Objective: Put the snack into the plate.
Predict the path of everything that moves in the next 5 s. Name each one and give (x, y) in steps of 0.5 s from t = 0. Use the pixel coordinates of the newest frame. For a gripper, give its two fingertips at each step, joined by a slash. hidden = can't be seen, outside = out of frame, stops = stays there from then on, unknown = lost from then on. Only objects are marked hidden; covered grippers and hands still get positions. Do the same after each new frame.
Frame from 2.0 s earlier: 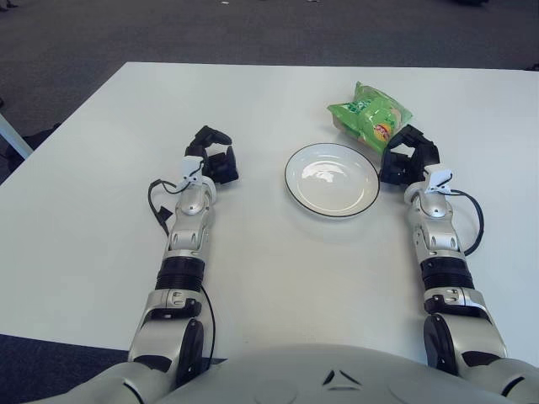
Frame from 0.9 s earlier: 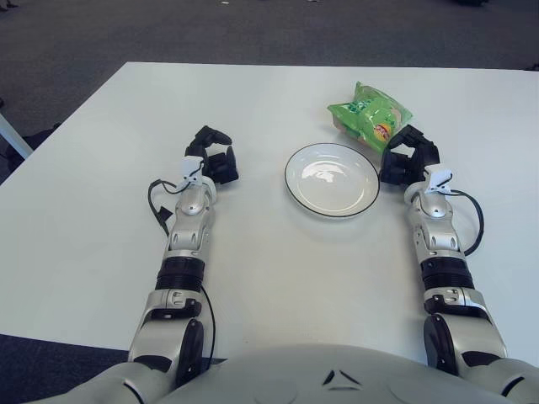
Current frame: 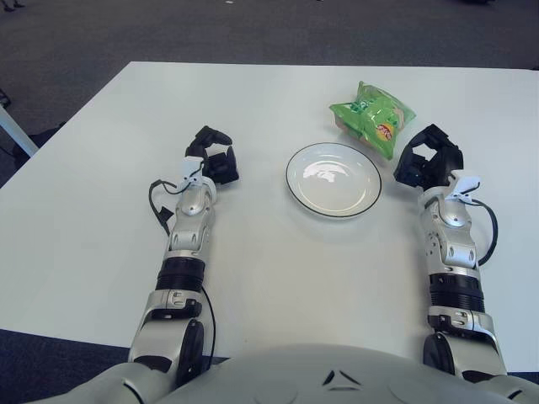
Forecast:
right gripper: (407, 148)/(410, 144) (415, 141)/(419, 136) (409, 120)/(413, 114) (403, 88)/(407, 83) (394, 56)/(399, 50) (375, 53)/(379, 43) (362, 78)/(363, 59) (356, 94)/(354, 72) (362, 102)/(360, 82) (365, 105)/(364, 88) (367, 115)/(365, 97)

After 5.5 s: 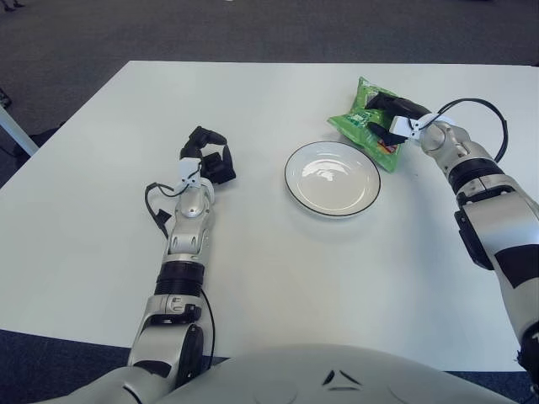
green chip bag: (372, 123) (376, 122) (382, 121) (386, 121) (395, 123) (401, 124) (406, 123) (408, 113) (405, 92) (397, 78) (378, 79)
right gripper: (368, 125)/(366, 106) (372, 125)/(372, 106) (377, 126)/(378, 106) (379, 131)/(384, 105) (393, 135)/(395, 106) (400, 135)/(400, 107) (406, 133)/(405, 105) (409, 121)/(408, 95) (408, 100)/(408, 71) (407, 91)/(404, 56) (395, 95)/(387, 56)

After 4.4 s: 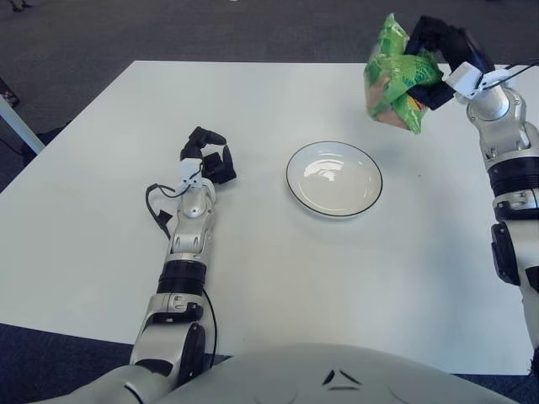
green chip bag: (399, 78) (381, 79) (363, 89) (355, 109) (351, 127) (348, 146) (348, 155) (347, 161) (348, 160) (349, 162) (348, 169)
right gripper: (408, 90)/(406, 56) (396, 94)/(390, 56) (385, 106)/(373, 65) (383, 125)/(360, 86) (384, 141)/(354, 104) (385, 157)/(348, 124) (384, 167)/(346, 136) (383, 172)/(344, 143) (381, 172)/(345, 142) (379, 175)/(345, 146) (384, 174)/(343, 145)

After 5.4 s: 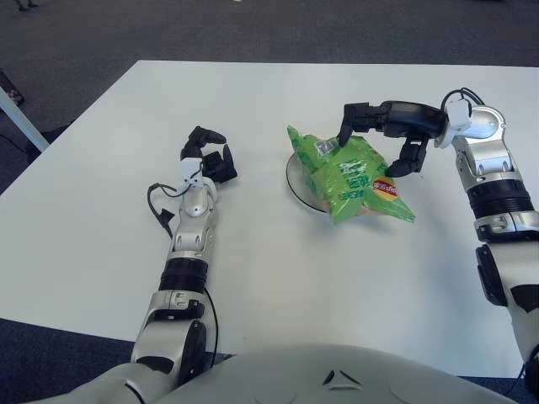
right gripper: (387, 173)/(341, 144) (411, 151)/(335, 127) (436, 120)/(351, 109) (423, 100)/(364, 89) (376, 83)/(371, 58) (374, 94)/(391, 76) (373, 121)/(393, 121) (372, 140)/(388, 143) (384, 139)/(390, 136) (391, 138)/(393, 132) (392, 142)/(396, 136)

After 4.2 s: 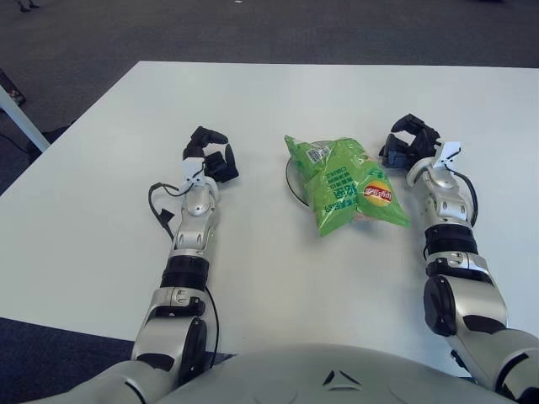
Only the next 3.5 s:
right gripper: (390, 136)/(392, 130) (391, 139)/(394, 134) (392, 143)/(397, 137) (391, 145)/(396, 139) (391, 142)/(396, 135) (392, 141)/(397, 133) (394, 141)/(399, 134) (397, 141)/(402, 135)

